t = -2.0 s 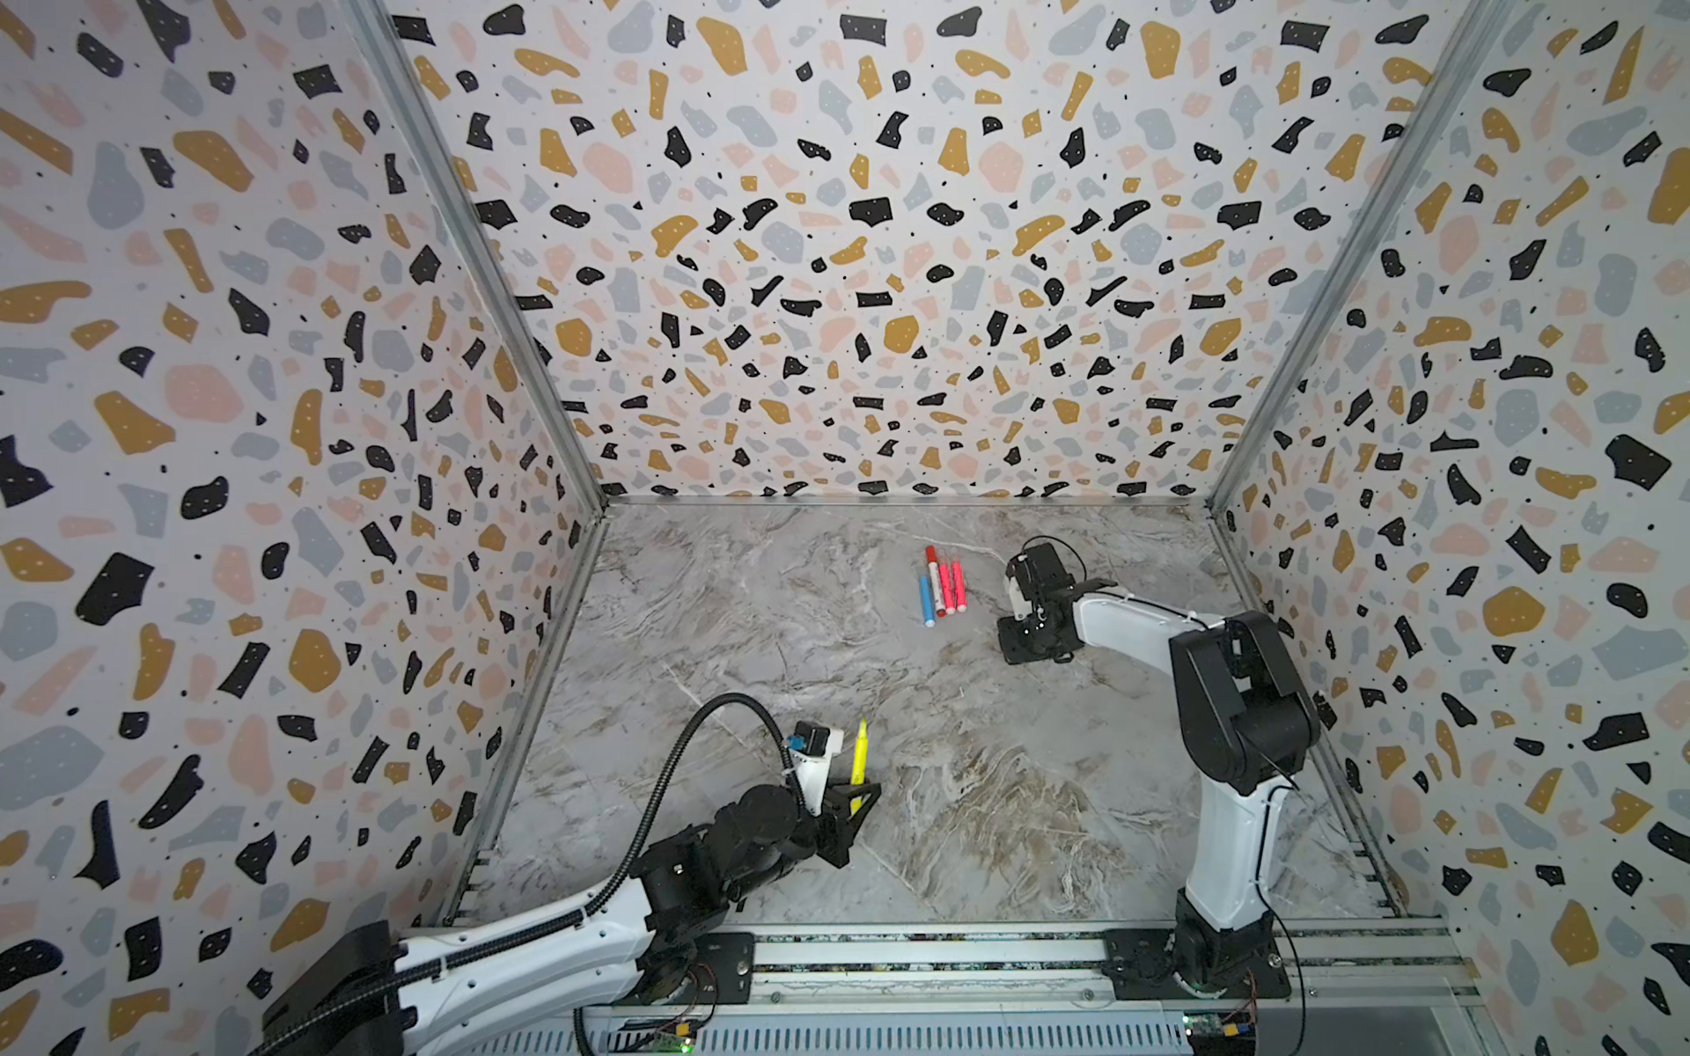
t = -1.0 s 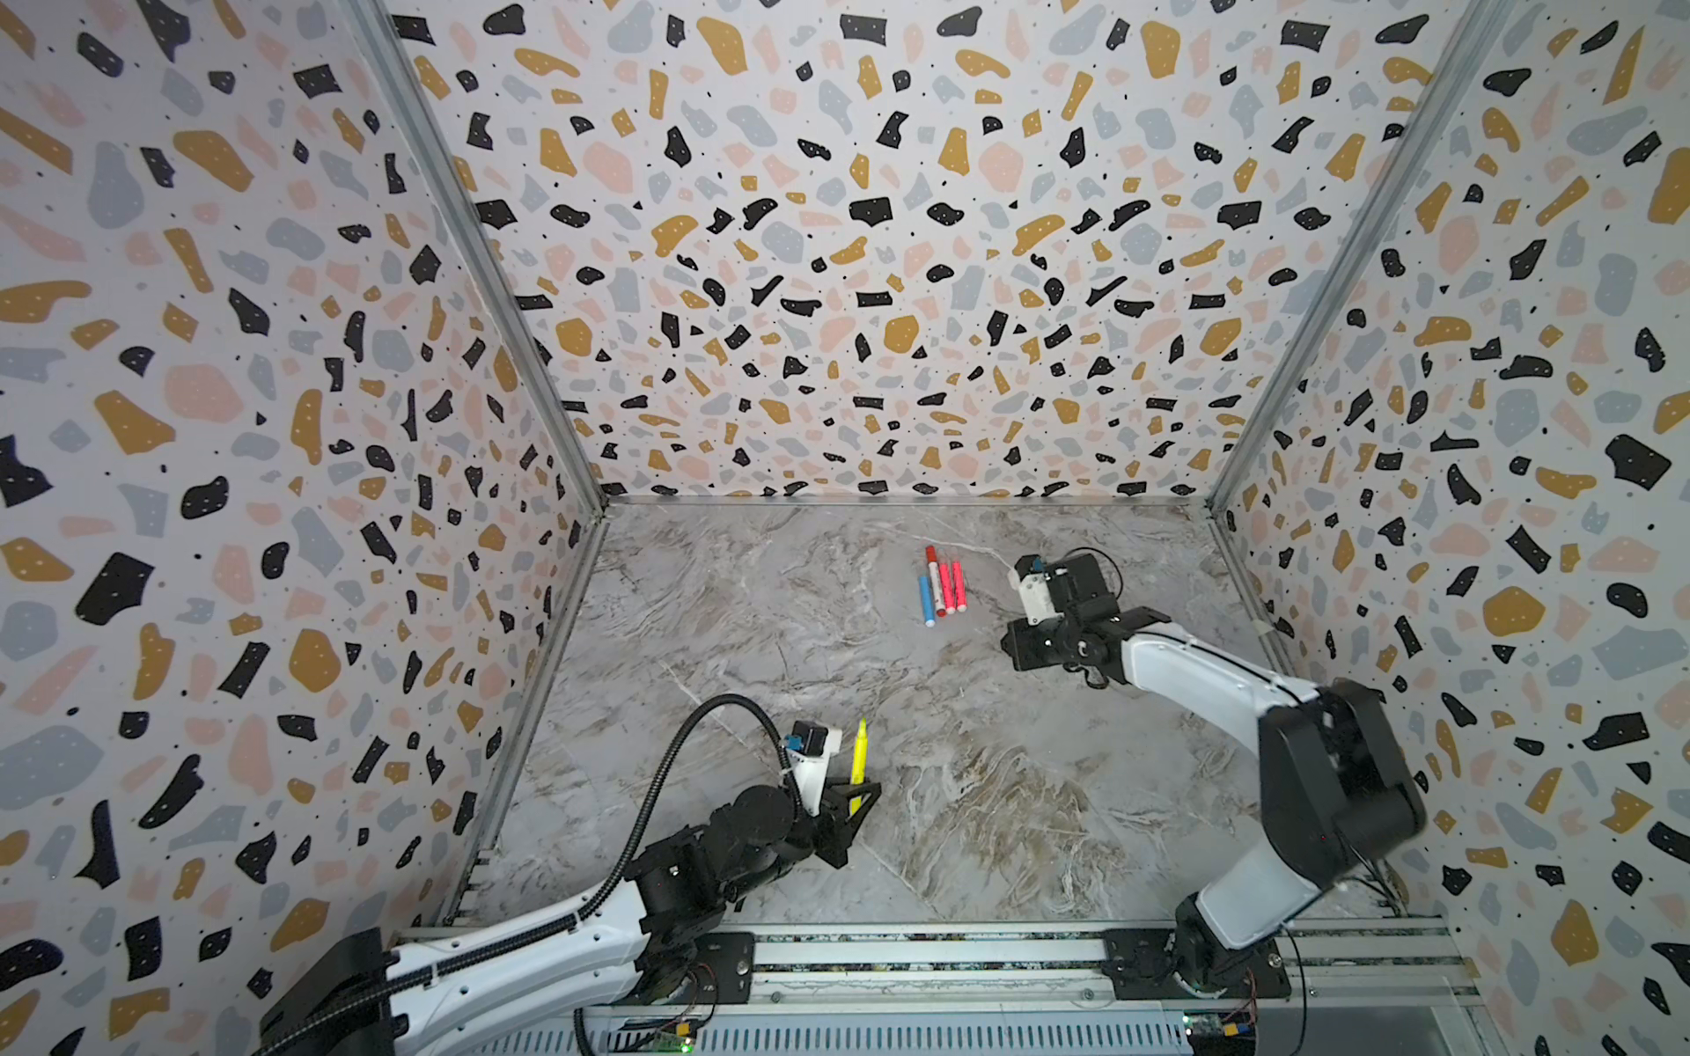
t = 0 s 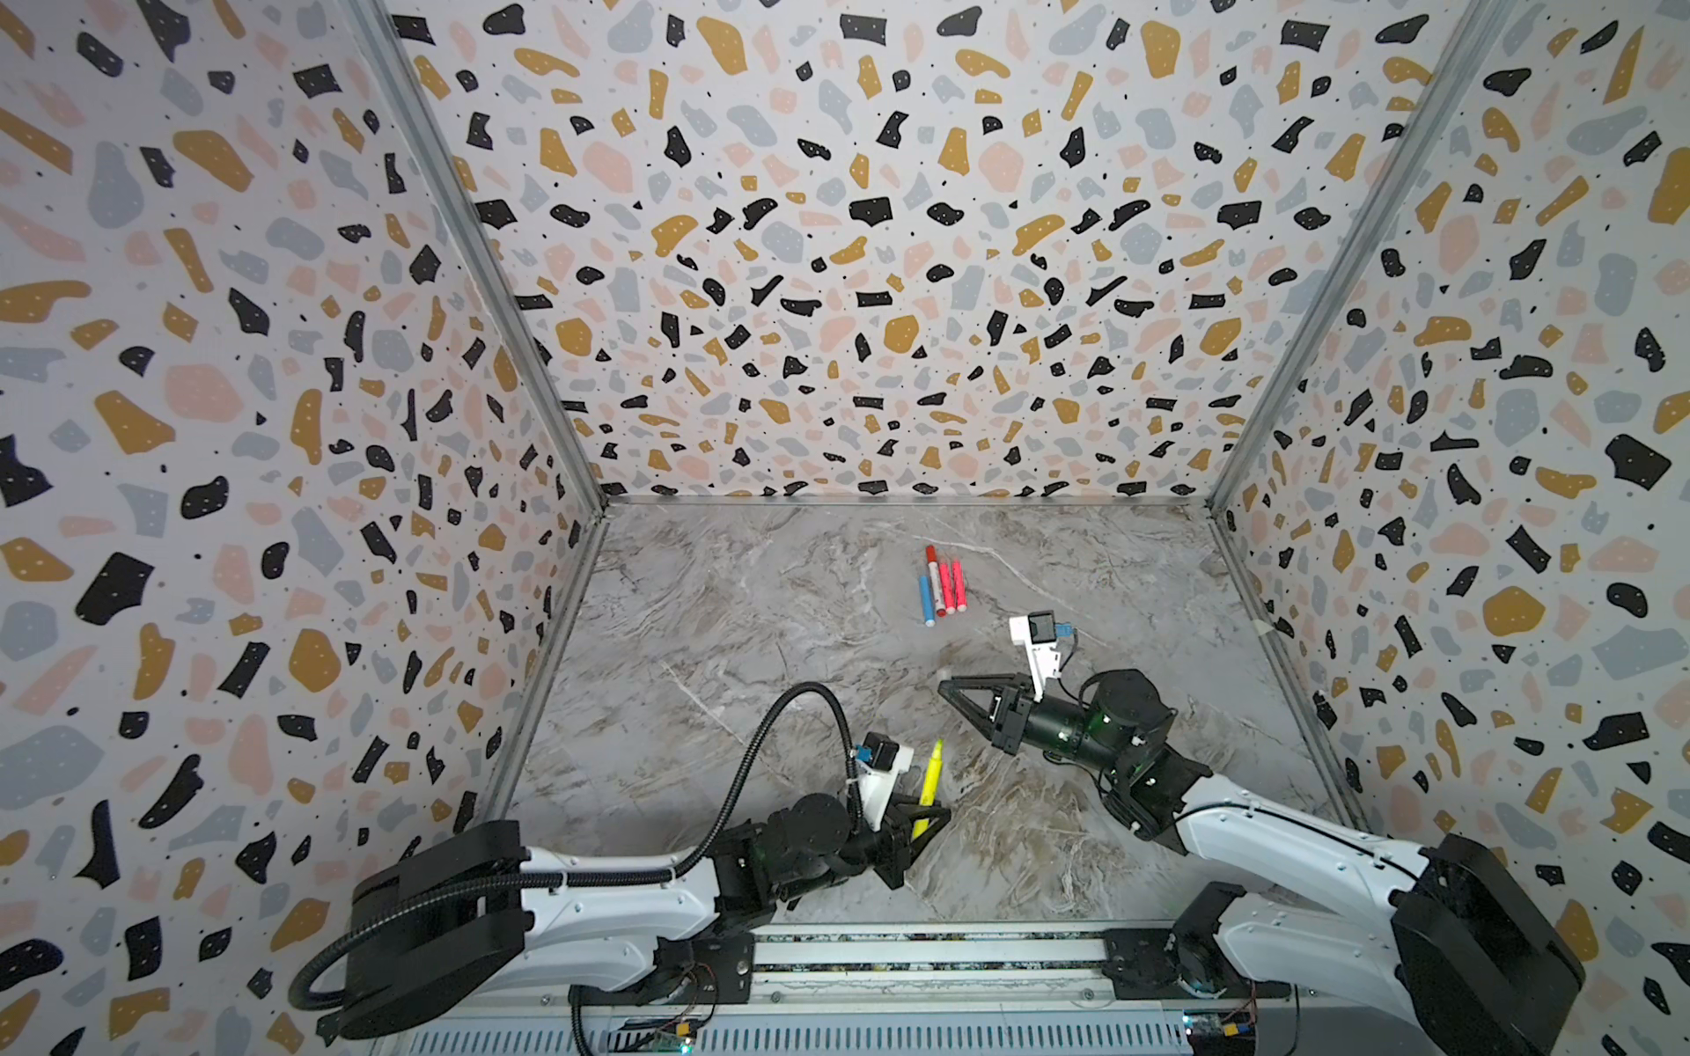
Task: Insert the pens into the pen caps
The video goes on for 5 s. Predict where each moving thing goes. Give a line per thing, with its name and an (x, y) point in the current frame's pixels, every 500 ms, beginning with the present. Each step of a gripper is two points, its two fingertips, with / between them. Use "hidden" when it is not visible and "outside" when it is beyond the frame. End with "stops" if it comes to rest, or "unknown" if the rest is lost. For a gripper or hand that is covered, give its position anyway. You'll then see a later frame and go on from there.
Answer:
yellow highlighter pen: (929, 787) (929, 784) (929, 781) (927, 778) (922, 775) (917, 772) (914, 771) (914, 774) (911, 776) (890, 803) (882, 805)
clear pen cap: (943, 681) (941, 691) (939, 701) (935, 709) (929, 712) (923, 716) (919, 718) (919, 723) (919, 726) (901, 756) (894, 758)
robot's left gripper: (943, 810)/(948, 815) (943, 803)/(948, 807) (945, 804)/(949, 808) (944, 803)/(949, 807) (941, 798)/(946, 802) (932, 787)/(937, 791) (931, 788)/(936, 792) (931, 789)/(936, 794) (929, 789)/(934, 793) (902, 820)/(907, 824) (901, 817)/(905, 822)
robot's right gripper: (945, 686)/(947, 683) (936, 721)/(938, 718) (945, 716)/(947, 714) (933, 715)/(935, 713) (928, 730)/(930, 727) (924, 784)/(930, 767) (917, 699)/(929, 686) (898, 709)/(909, 699) (893, 715)/(897, 712) (871, 756)/(876, 754) (877, 746)/(882, 744)

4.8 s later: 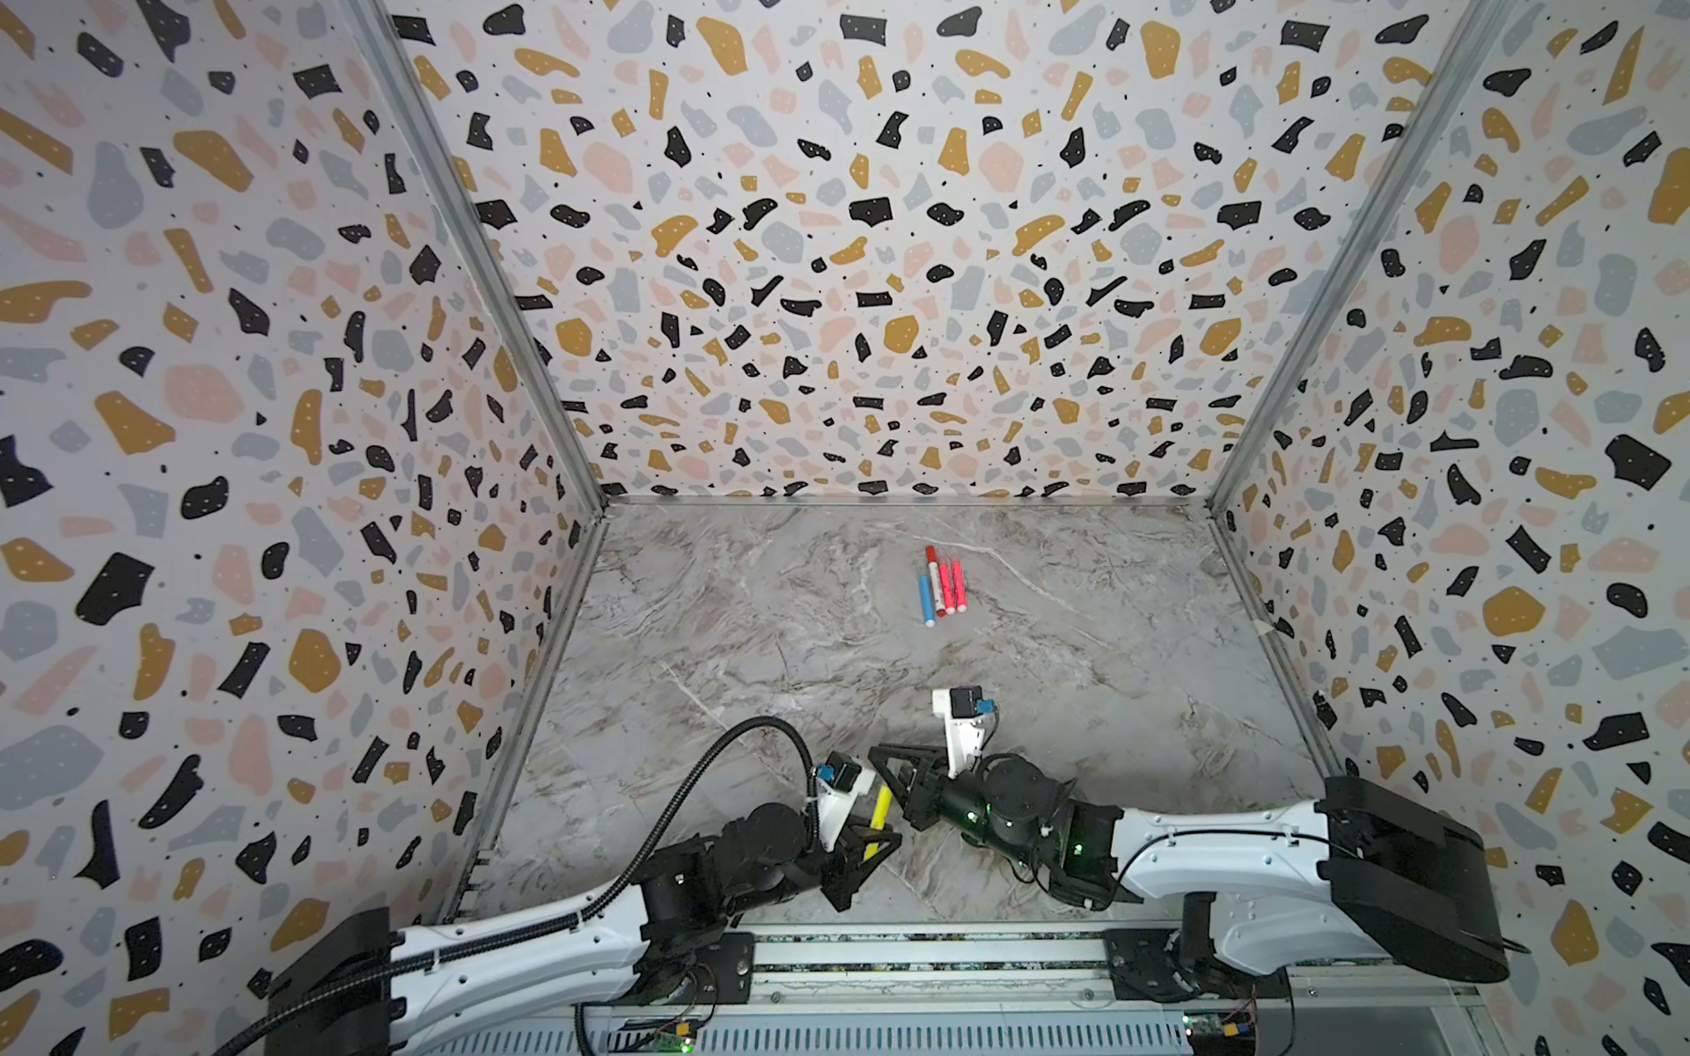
yellow highlighter pen: (877, 818) (890, 784) (896, 769) (897, 765) (920, 700) (908, 637) (899, 616) (914, 605) stops
clear pen cap: (890, 774) (899, 734) (904, 716) (905, 712) (929, 648) (909, 590) hidden hidden hidden hidden (906, 573)
robot's left gripper: (893, 826)/(898, 830) (906, 778)/(910, 782) (916, 782)/(920, 787) (918, 779)/(922, 784) (901, 759)/(922, 776) (854, 740)/(881, 751) (832, 742)/(861, 752) (828, 742)/(858, 751) (828, 741)/(858, 751) (792, 712)/(835, 718) (696, 701)/(759, 681)
robot's right gripper: (869, 759)/(873, 758) (915, 732)/(932, 716) (903, 761)/(915, 742) (893, 764)/(900, 750) (903, 728)/(907, 724) (900, 617)/(907, 615) (875, 602)/(882, 600) (902, 594)/(913, 591) (895, 586)/(922, 578) (988, 576)/(1034, 564) (1091, 658)/(1158, 660)

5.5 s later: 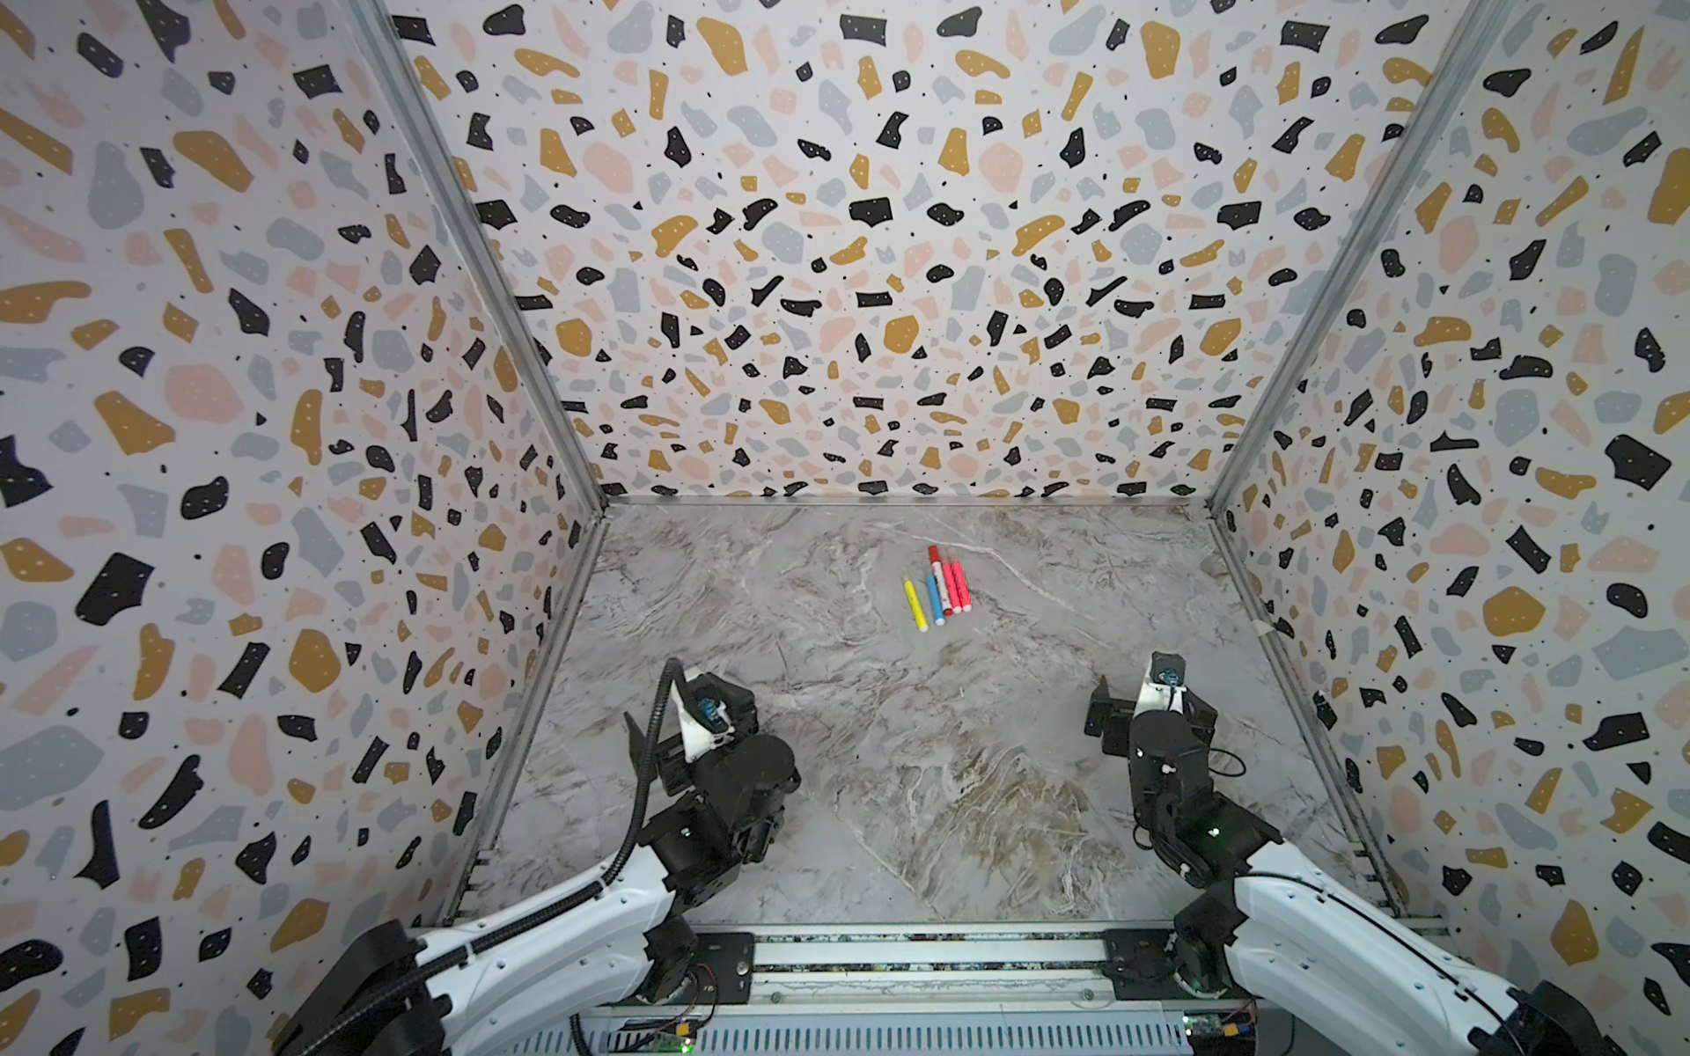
robot's left gripper: (634, 714)/(707, 677) (619, 737)/(689, 701) (580, 759)/(646, 703) (553, 748)/(612, 685) (578, 708)/(644, 659) (624, 693)/(695, 666) (645, 682)/(716, 665) (631, 667)/(700, 648) stops
robot's right gripper: (1106, 677)/(1179, 691) (1098, 698)/(1169, 704) (1145, 672)/(1215, 696) (1151, 665)/(1222, 691) (1113, 674)/(1185, 682) (1113, 670)/(1186, 677) (1115, 655)/(1184, 660) (1121, 639)/(1188, 646) stops

